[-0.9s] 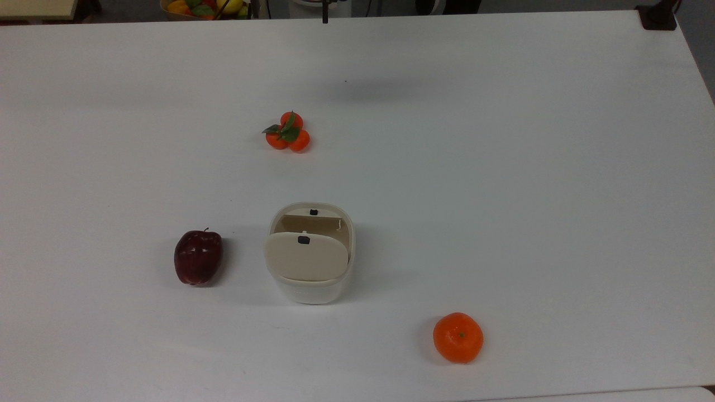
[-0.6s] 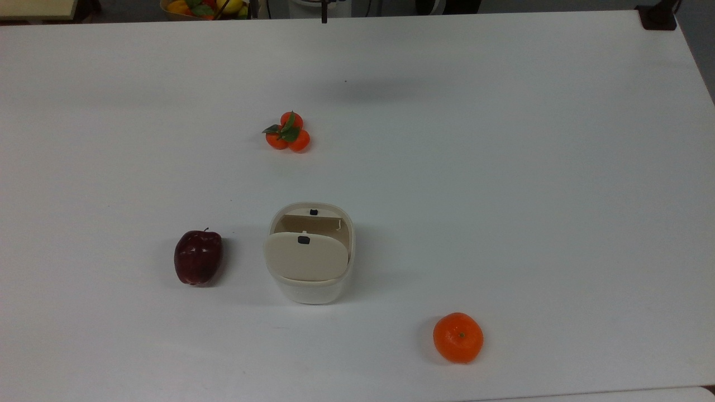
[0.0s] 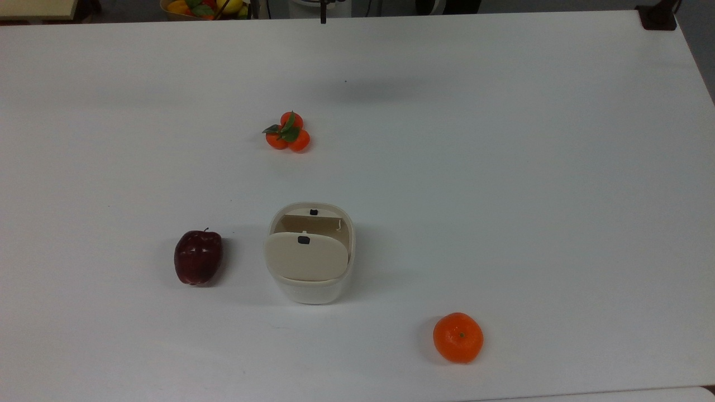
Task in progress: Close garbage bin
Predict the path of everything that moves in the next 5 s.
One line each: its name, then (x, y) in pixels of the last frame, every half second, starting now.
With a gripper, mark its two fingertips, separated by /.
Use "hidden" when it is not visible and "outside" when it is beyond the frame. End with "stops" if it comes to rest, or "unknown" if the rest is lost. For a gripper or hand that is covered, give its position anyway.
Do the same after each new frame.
white garbage bin lid: (306, 257) (306, 257) (306, 257) (306, 257) (306, 257) (306, 257) (306, 257) (306, 257) (306, 257) (307, 247) (309, 242)
gripper: (260, 15)/(321, 19) (280, 23)/(303, 24) (291, 24)/(291, 24) (289, 60)/(290, 60) (290, 127)/(291, 127) (293, 195)/(294, 195) (288, 230)/(288, 230) (291, 244)/(291, 244) (292, 247)/(292, 247) (293, 237)/(293, 237) (302, 224)/(303, 224)

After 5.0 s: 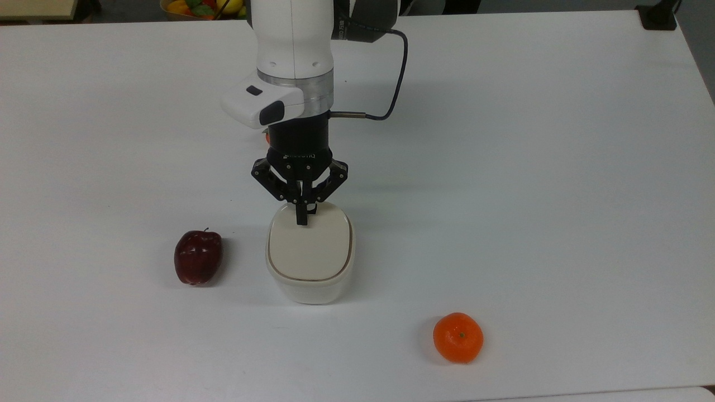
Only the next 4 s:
gripper: (303, 223)/(303, 223) (308, 219)/(309, 219) (309, 221)/(310, 221) (309, 221)/(310, 221) (309, 221)/(310, 221) (306, 179)/(306, 179) (293, 65)/(294, 65) (279, 28)/(296, 30) (249, 18)/(311, 27)

